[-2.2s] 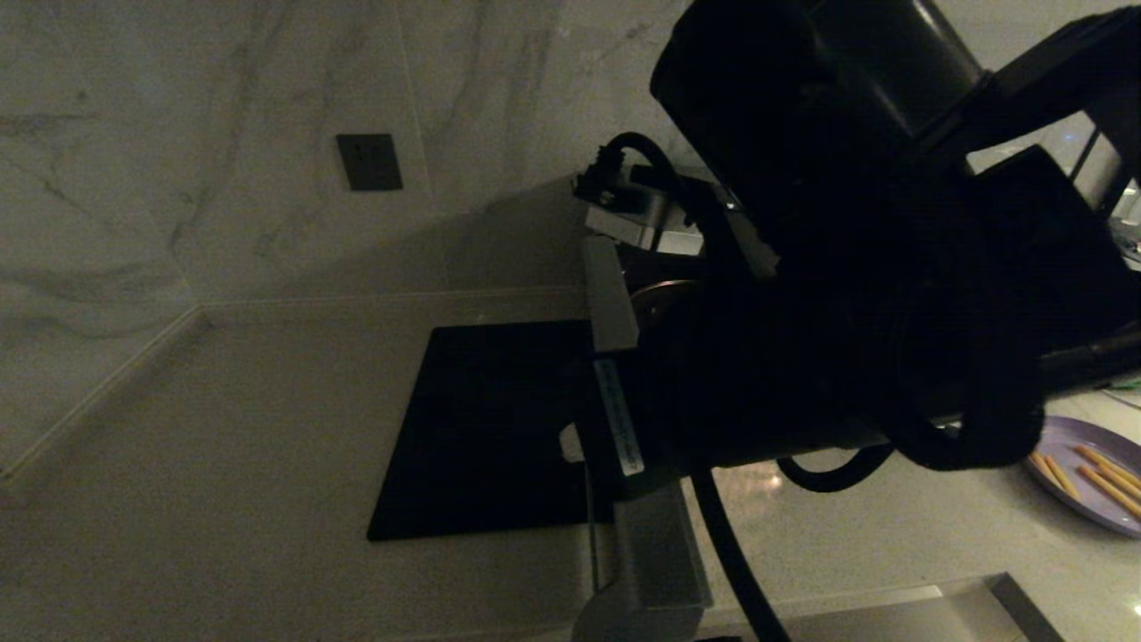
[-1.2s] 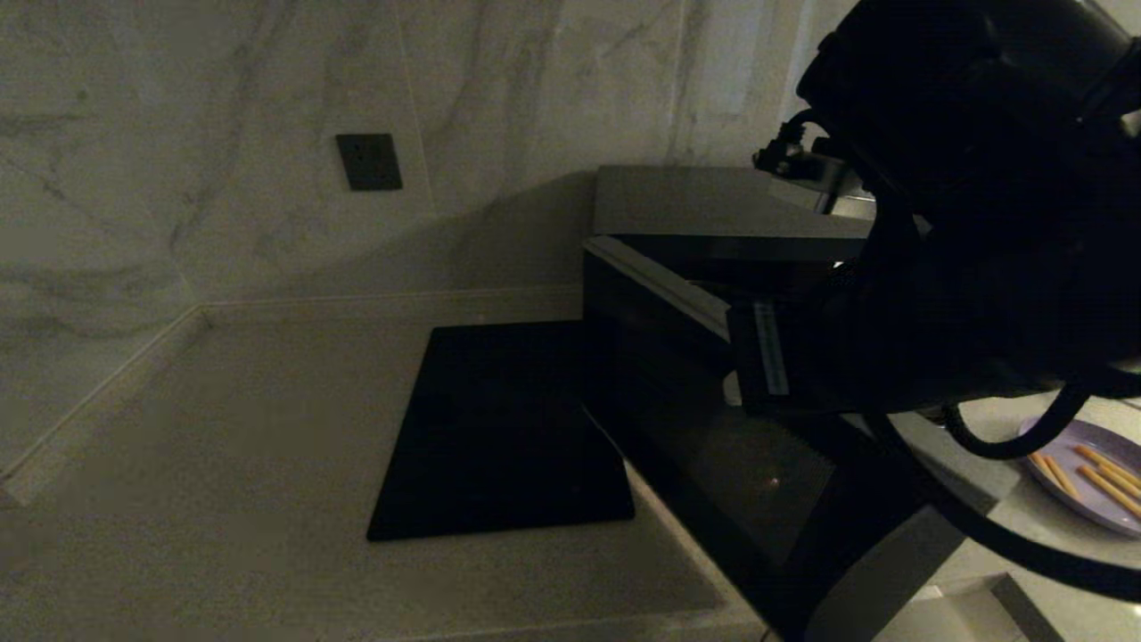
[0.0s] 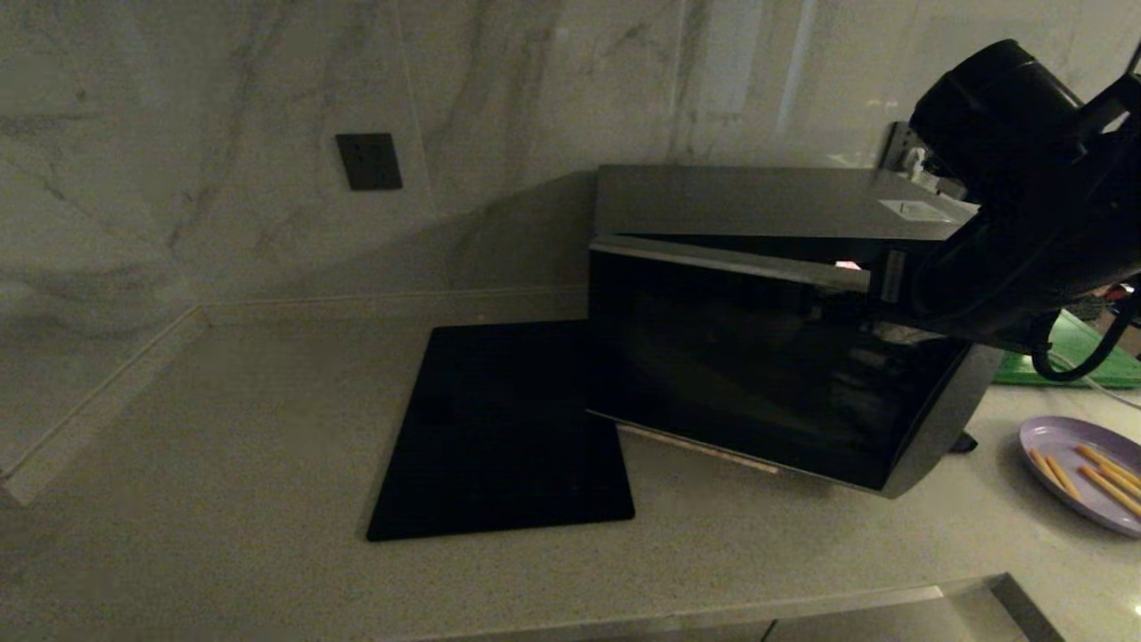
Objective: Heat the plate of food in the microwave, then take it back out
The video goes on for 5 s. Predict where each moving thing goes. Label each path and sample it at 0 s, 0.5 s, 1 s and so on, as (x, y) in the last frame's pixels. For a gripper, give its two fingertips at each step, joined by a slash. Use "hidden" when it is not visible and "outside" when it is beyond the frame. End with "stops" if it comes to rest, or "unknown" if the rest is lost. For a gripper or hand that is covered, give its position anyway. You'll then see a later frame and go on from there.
microwave door: (777, 362) (771, 352) (764, 342) stops
robot's right gripper: (896, 339)/(898, 340) (886, 308)/(889, 308) (885, 297)/(888, 298) (894, 285)/(896, 285) (902, 291)/(904, 292) (1012, 290)/(1015, 291) (1078, 275)/(1080, 276) (1066, 276)/(1068, 277) (1044, 282)/(1046, 283) (1026, 277)/(1028, 278) (1007, 266)/(1009, 267)

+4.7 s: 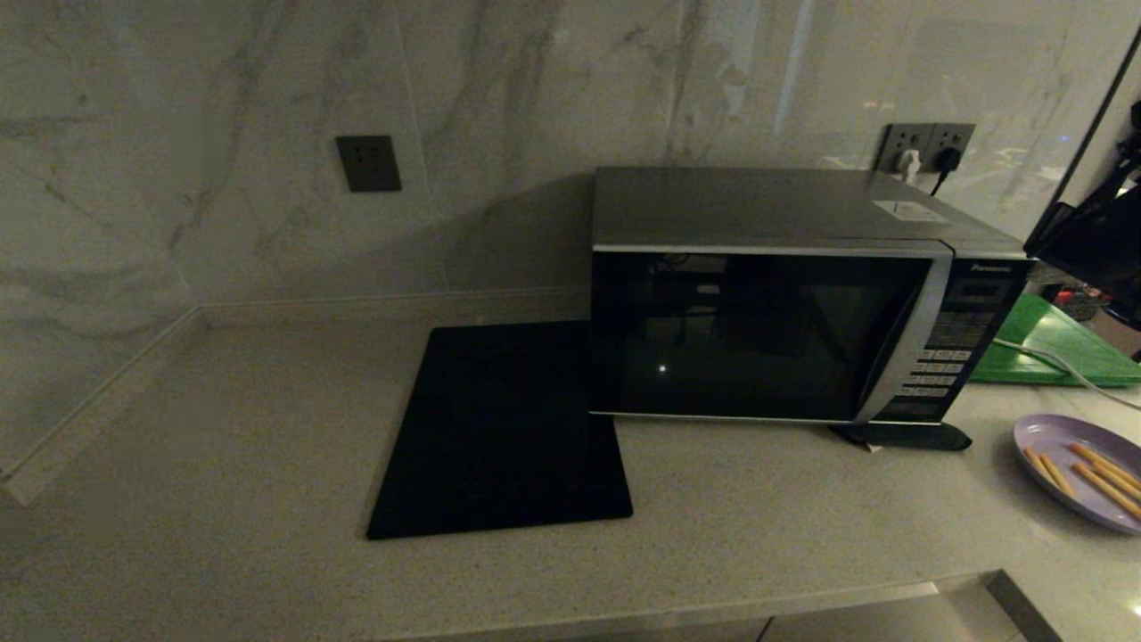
microwave door: (756, 335) (761, 334) (768, 333) (774, 333) (777, 332) stops
small dark flat pad: (902, 435) (900, 425) (902, 416) stops
robot's right gripper: (1020, 274)/(1023, 275) (996, 267)/(998, 268) (974, 275)/(976, 276) (969, 268)/(971, 269) (967, 262)/(968, 263) (967, 261)/(969, 262) (1013, 257)/(1015, 258) outside outside outside outside

